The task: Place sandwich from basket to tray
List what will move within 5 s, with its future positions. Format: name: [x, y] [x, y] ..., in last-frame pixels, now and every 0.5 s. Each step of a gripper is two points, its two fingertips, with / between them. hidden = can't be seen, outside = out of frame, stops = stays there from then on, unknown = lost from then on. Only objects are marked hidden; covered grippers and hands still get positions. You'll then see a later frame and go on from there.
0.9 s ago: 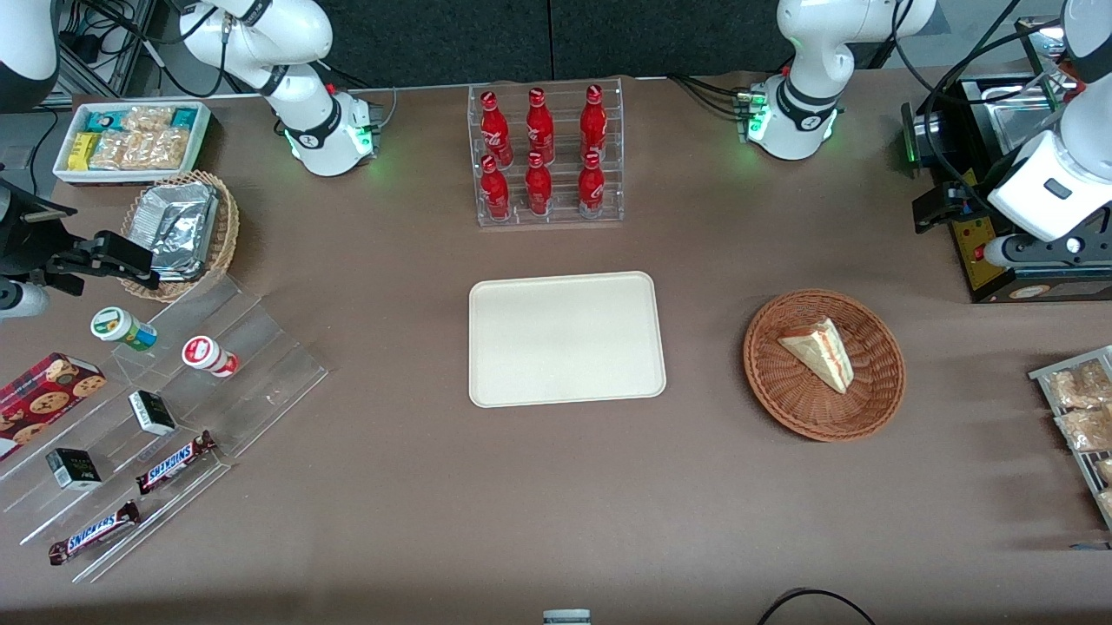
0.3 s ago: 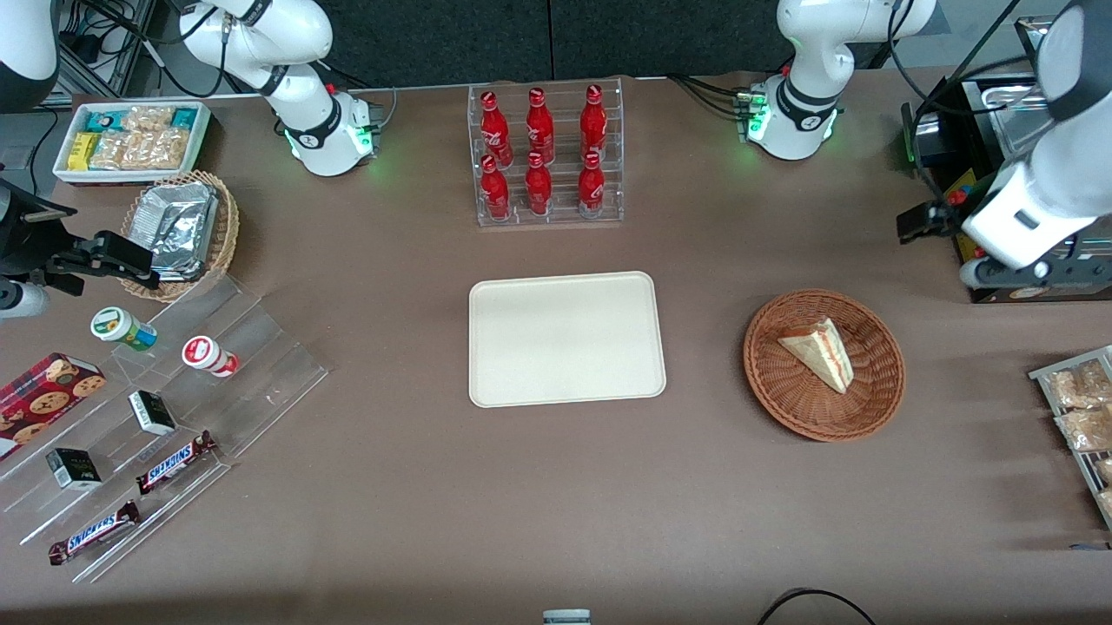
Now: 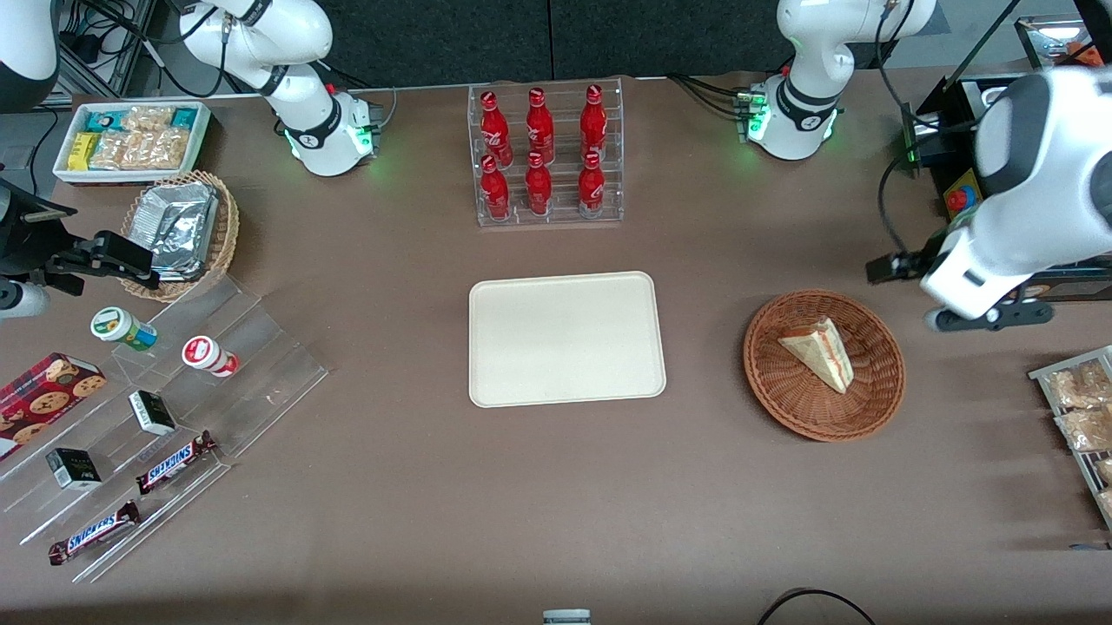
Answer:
triangular sandwich: [820, 352] [820, 352] [820, 352] [820, 352] [820, 352] [821, 351] [774, 343] [676, 329] [599, 320] [582, 320] [565, 321]
gripper: [877, 277]/[940, 271] [831, 328]/[875, 303] [819, 337]/[855, 309] [806, 346]/[838, 317] [804, 349]/[828, 327] [813, 342]/[823, 333] [772, 318]/[781, 313] [661, 296]/[669, 294] [578, 300]/[586, 298] [564, 305]/[571, 304] [552, 304]/[573, 302]

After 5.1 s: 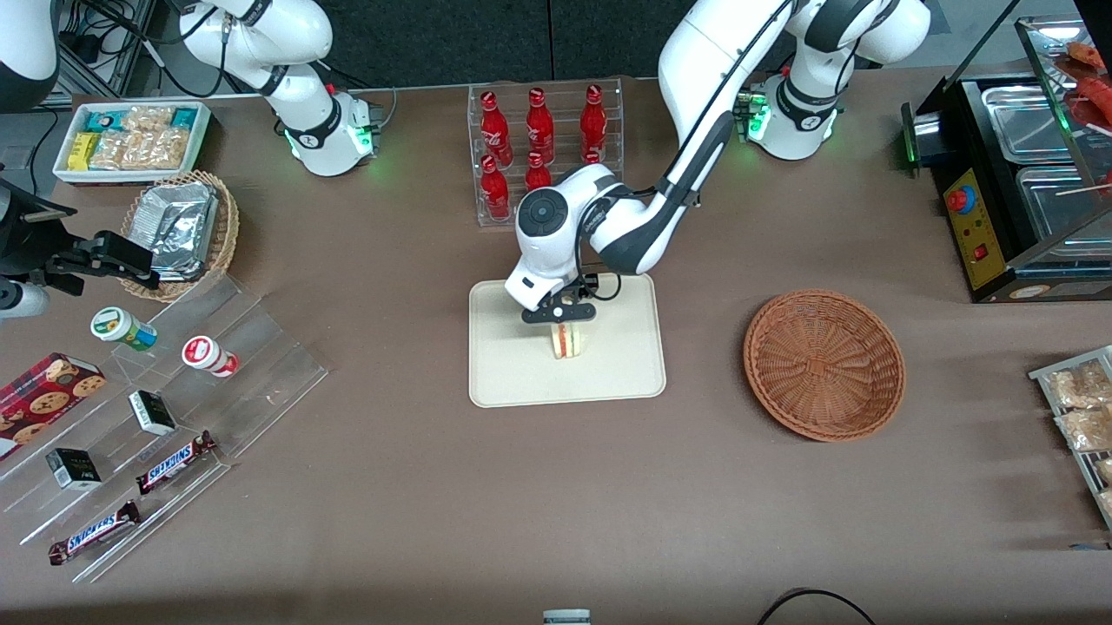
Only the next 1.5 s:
gripper: [551, 305]/[576, 303] [574, 305]/[623, 295] [658, 306]/[712, 286] [796, 281]/[860, 266]

